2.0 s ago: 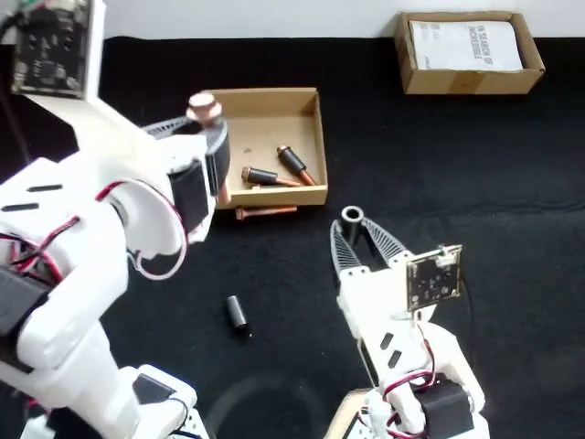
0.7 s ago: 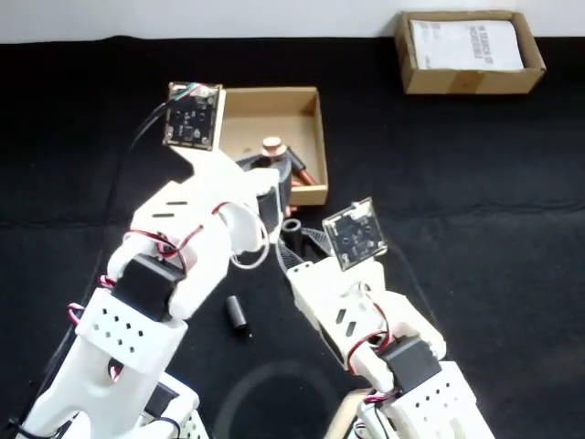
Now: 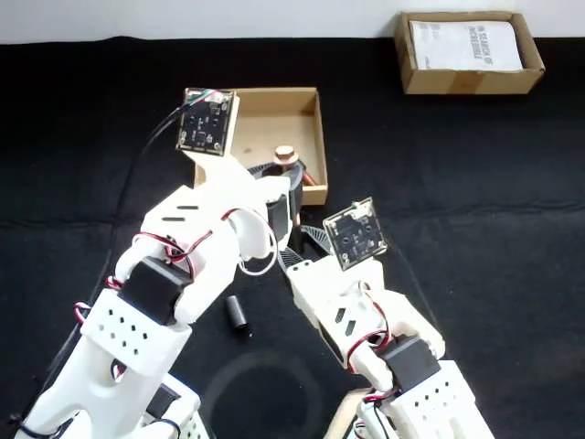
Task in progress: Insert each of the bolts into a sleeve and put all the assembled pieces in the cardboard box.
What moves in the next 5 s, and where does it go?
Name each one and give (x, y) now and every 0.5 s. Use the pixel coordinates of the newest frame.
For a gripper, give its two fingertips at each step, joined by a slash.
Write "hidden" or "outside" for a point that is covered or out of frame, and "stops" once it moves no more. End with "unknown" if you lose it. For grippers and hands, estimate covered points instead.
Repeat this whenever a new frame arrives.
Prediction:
copper bolt: (291, 187) (290, 200) (291, 222) (293, 224) hidden hidden hidden hidden (308, 161) stops
black sleeve: (292, 237) (292, 237) (292, 233) (293, 224) hidden hidden hidden hidden (306, 154) stops
copper bolt with black sleeve: (296, 166) (296, 166) (296, 166) (296, 166) hidden hidden hidden hidden (286, 162) (284, 164) (281, 167)
left gripper: (277, 165)/(297, 167) (277, 179)/(297, 183) (278, 206)/(310, 213) (252, 227)/(300, 263) (209, 252)/(246, 282) (163, 278)/(184, 291) (127, 299)/(134, 299) (127, 299)/(134, 299) (127, 299)/(134, 299) (111, 307)/(119, 308) (95, 316)/(104, 317)
right gripper: (279, 240)/(303, 228) (279, 240)/(303, 228) (279, 240)/(303, 229) (280, 226)/(305, 215) (283, 206)/(303, 194) (286, 186)/(301, 172) (289, 170)/(301, 151) (287, 165)/(305, 144) (245, 205)/(276, 187) (236, 253)/(267, 233) (228, 301)/(259, 279)

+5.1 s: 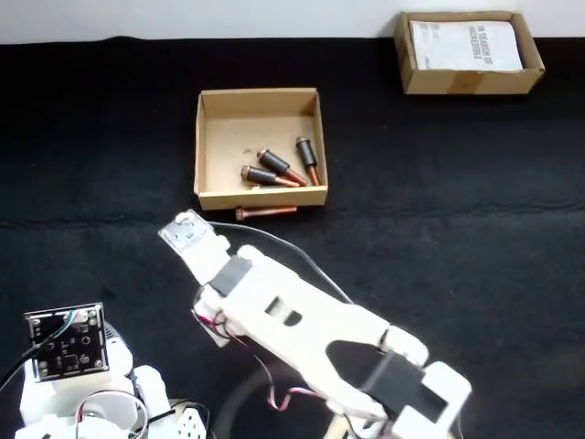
copper bolt: (308, 161) (308, 161) (308, 161) (308, 161) (308, 161) (308, 161) (308, 161) (309, 158) (308, 153) stops
black sleeve: (306, 154) (306, 154) (306, 154) (306, 154) (306, 154) (306, 154) (306, 154) (307, 151) (306, 146) stops
black sleeve: hidden hidden hidden hidden (345, 173) (369, 259) (371, 255) (373, 260) stops
shallow open cardboard box: (261, 148) (261, 148) (261, 148) (261, 148) (261, 148) (261, 148) (261, 148) (261, 145) (261, 140) stops
left gripper: (92, 317)/(101, 319) (95, 324)/(103, 326) (96, 327)/(104, 328) (85, 319)/(94, 321) (107, 283)/(117, 282) (149, 242)/(163, 243) (226, 229)/(243, 233) (250, 212)/(262, 207) (252, 213)/(266, 198) (254, 216)/(270, 195) (252, 220)/(269, 196)
right gripper: (226, 310)/(257, 288) (226, 317)/(252, 299) (228, 317)/(247, 307) (257, 208)/(276, 197) (335, 177)/(359, 172) (354, 265)/(382, 259) (356, 262)/(384, 257) (359, 265)/(385, 260) stops

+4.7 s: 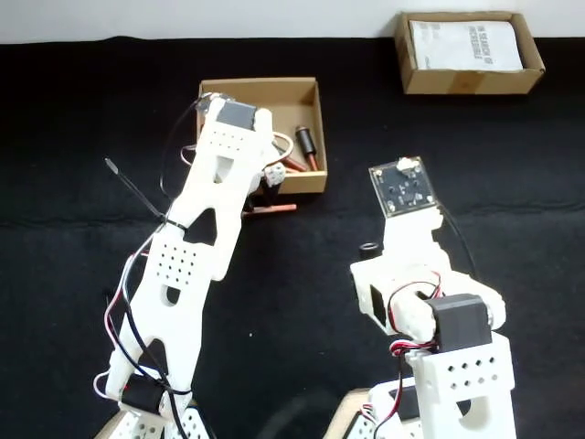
copper bolt: (307, 149) (307, 149) (307, 149) (307, 149) (307, 149) (307, 149) (307, 149) (307, 149) (307, 148) (309, 142) (310, 137)
black sleeve: (305, 142) (305, 142) (305, 142) (305, 142) (305, 142) (305, 142) (305, 142) (305, 142) (305, 141) (307, 135) (309, 129)
copper bolt: (265, 210) (266, 215) (268, 225) (264, 224) (261, 220) (258, 215) (256, 209) (256, 209) (257, 206) (259, 203) (261, 200)
black sleeve: (369, 260) (367, 262) (367, 262) (367, 262) (366, 263) (366, 264) (366, 265) (363, 270) (355, 273) (352, 258) (349, 244)
shallow open cardboard box: (261, 136) (261, 136) (261, 136) (261, 136) (261, 136) (261, 136) (261, 136) (261, 136) (261, 135) (262, 128) (263, 121)
copper bolt with black sleeve: (281, 156) (281, 156) (281, 156) (281, 156) (281, 156) (281, 156) (281, 156) (281, 156) (281, 155) (281, 148) (282, 141)
copper bolt with black sleeve: (269, 167) (269, 167) (269, 167) (269, 167) (269, 167) (269, 167) (269, 167) (269, 167) (269, 165) (269, 158) (269, 151)
left gripper: (254, 217)/(271, 195) (250, 221)/(268, 198) (257, 233)/(274, 217) (254, 233)/(274, 229) (248, 230)/(268, 225) (240, 224)/(259, 211) (231, 218)/(250, 197) (232, 218)/(251, 198) (233, 214)/(250, 196) (236, 206)/(250, 191) (238, 197)/(250, 186)
right gripper: (356, 265)/(381, 259) (354, 267)/(379, 262) (354, 267)/(378, 262) (354, 267)/(378, 262) (354, 268)/(378, 262) (353, 269)/(378, 263) (353, 270)/(378, 263) (351, 274)/(375, 267) (344, 277)/(367, 269) (341, 263)/(364, 255) (338, 249)/(362, 241)

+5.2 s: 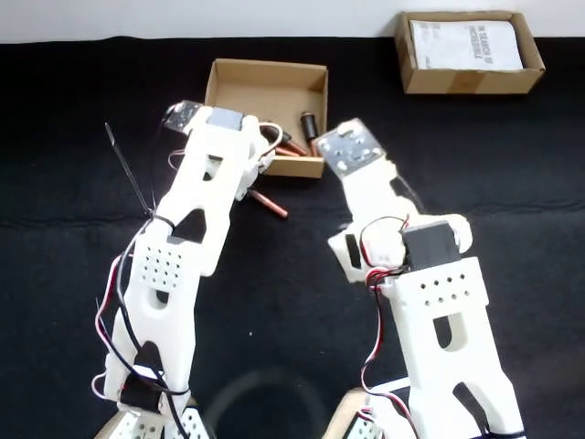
copper bolt: (262, 199) (270, 184) (277, 169) (284, 154) (292, 161) (297, 169) (306, 184) (293, 163) (295, 170) (299, 178) (301, 191)
black sleeve: (348, 238) (330, 233) (312, 229) (294, 224) (294, 224) (295, 224) (299, 224) stops
left gripper: (239, 194)/(250, 184) (250, 168)/(265, 164) (260, 141)/(280, 145) (271, 115)/(295, 125) (280, 126)/(303, 134) (286, 138)/(308, 145) (294, 156)/(317, 164) (279, 131)/(303, 138) (281, 139)/(303, 146) (287, 151)/(308, 158) (289, 169)/(314, 177)
right gripper: (337, 243)/(361, 235) (318, 238)/(342, 230) (299, 232)/(323, 224) (280, 227)/(304, 219) (280, 227)/(304, 219) (280, 227)/(305, 218) (285, 227)/(310, 218) stops

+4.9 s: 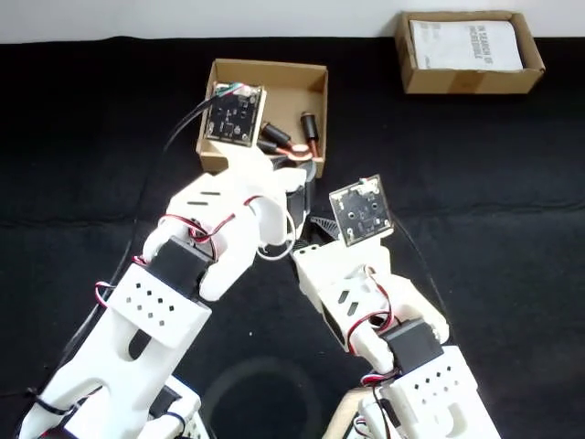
copper bolt: (302, 183) (301, 225) hidden hidden hidden hidden (278, 91) (279, 93) (279, 104) (280, 118) (280, 118)
black sleeve: (302, 221) (302, 221) hidden hidden hidden hidden (273, 91) (275, 93) (276, 104) (277, 118) (277, 118)
left gripper: (291, 159)/(312, 166) (284, 207)/(323, 223) (216, 234)/(243, 244) (149, 262)/(163, 265) (106, 277)/(114, 277) (101, 273)/(110, 274) (104, 276)/(113, 277) (127, 289)/(136, 290) (142, 301)/(151, 301) (153, 311)/(162, 311) (153, 311)/(162, 311)
right gripper: (287, 226)/(312, 218) (287, 226)/(312, 218) (291, 192)/(311, 181) (295, 158)/(311, 144) (294, 132)/(306, 114) (285, 115)/(296, 96) (282, 107)/(299, 87) (306, 87)/(336, 74) (335, 173)/(361, 165) (363, 288)/(379, 284) (366, 327)/(376, 325)

